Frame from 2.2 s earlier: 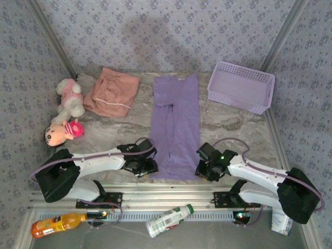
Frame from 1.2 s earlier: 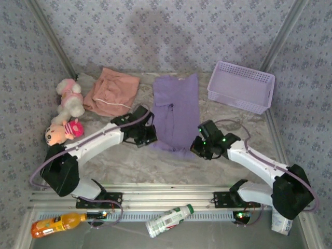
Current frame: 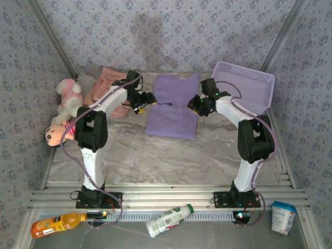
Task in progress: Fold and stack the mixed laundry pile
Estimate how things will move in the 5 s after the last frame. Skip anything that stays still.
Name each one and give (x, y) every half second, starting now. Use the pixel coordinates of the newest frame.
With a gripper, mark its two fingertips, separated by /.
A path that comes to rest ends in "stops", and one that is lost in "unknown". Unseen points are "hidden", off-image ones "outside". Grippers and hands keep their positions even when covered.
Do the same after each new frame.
purple shirt: (174, 107) (174, 107) (173, 113) (170, 127) stops
robot's left gripper: (145, 111)/(155, 104) (158, 123)/(158, 123) (156, 138)/(156, 138) (144, 157)/(150, 155) (176, 139)/(177, 139) (185, 139)/(185, 139) (184, 140)/(184, 140) (184, 140)/(185, 140) (160, 138)/(172, 136) (140, 165)/(146, 162) (147, 157)/(151, 155)
robot's right gripper: (189, 108)/(194, 111) (182, 130)/(185, 132) (184, 138)/(188, 139) (190, 151)/(200, 155) (201, 154)/(210, 161) (198, 156)/(204, 160) (197, 155)/(201, 159) (194, 152)/(196, 154) stops

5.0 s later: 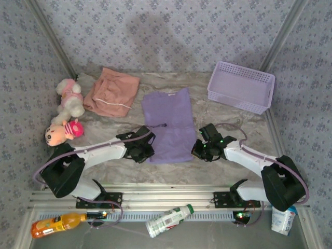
purple shirt: (170, 127) (170, 127) (170, 127) (170, 128) (169, 134) (167, 133) (167, 124) (167, 120) (167, 117) (167, 116) (168, 121)
robot's left gripper: (147, 157)/(151, 154) (145, 160)/(149, 157) (145, 163)/(148, 161) (151, 159)/(151, 159) (147, 171)/(147, 171) (144, 167)/(144, 166) (136, 127)/(137, 127) (136, 96)/(145, 87) (148, 103)/(149, 102) (154, 127)/(154, 127) (152, 119)/(153, 118)
robot's right gripper: (193, 154)/(193, 154) (193, 154)/(193, 154) (193, 154)/(193, 154) (193, 154)/(194, 154) (191, 162)/(192, 162) (195, 163)/(196, 163) (189, 120)/(189, 120) (186, 88)/(195, 98) (180, 93)/(185, 97) (181, 113)/(181, 113) (177, 133)/(178, 133)

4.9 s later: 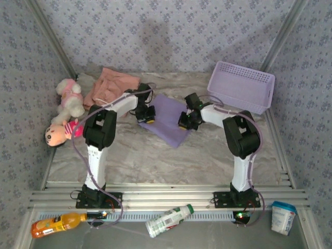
purple shirt: (168, 119) (168, 126) (168, 126) (168, 126) (168, 126) (168, 125) (167, 124) (160, 118) (143, 106) (126, 96) (110, 91)
robot's left gripper: (152, 122)/(152, 122) (151, 103)/(160, 101) (145, 118)/(150, 116) (141, 117)/(151, 112) (144, 134)/(155, 129) (151, 132)/(157, 129) (149, 131)/(154, 129) (150, 122)/(150, 122) (139, 99)/(139, 99) (114, 84)/(114, 84) (89, 90)/(100, 85)
robot's right gripper: (181, 127)/(181, 127) (175, 126)/(176, 126) (175, 122)/(175, 122) (174, 116)/(183, 121) (183, 120)/(196, 124) (176, 127)/(187, 129) (177, 128)/(177, 128) (173, 126)/(174, 126) (161, 108)/(162, 108) (133, 96)/(134, 96) (123, 92)/(127, 96)

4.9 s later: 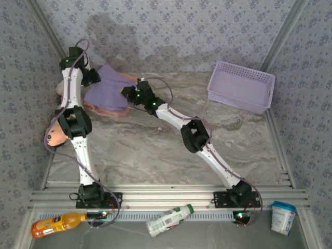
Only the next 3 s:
purple shirt: (109, 90) (113, 95) stops
robot's left gripper: (93, 84)/(98, 82) (87, 92)/(101, 84) (107, 89)/(116, 85) (126, 86)/(127, 86) (131, 96)/(137, 90) (107, 91)/(123, 84) (88, 132)/(106, 127)
robot's right gripper: (122, 91)/(123, 92) (135, 91)/(145, 101) (158, 96)/(171, 104) (194, 115)/(209, 122) (226, 124)/(243, 131) (225, 120)/(242, 123) (221, 118)/(239, 119)

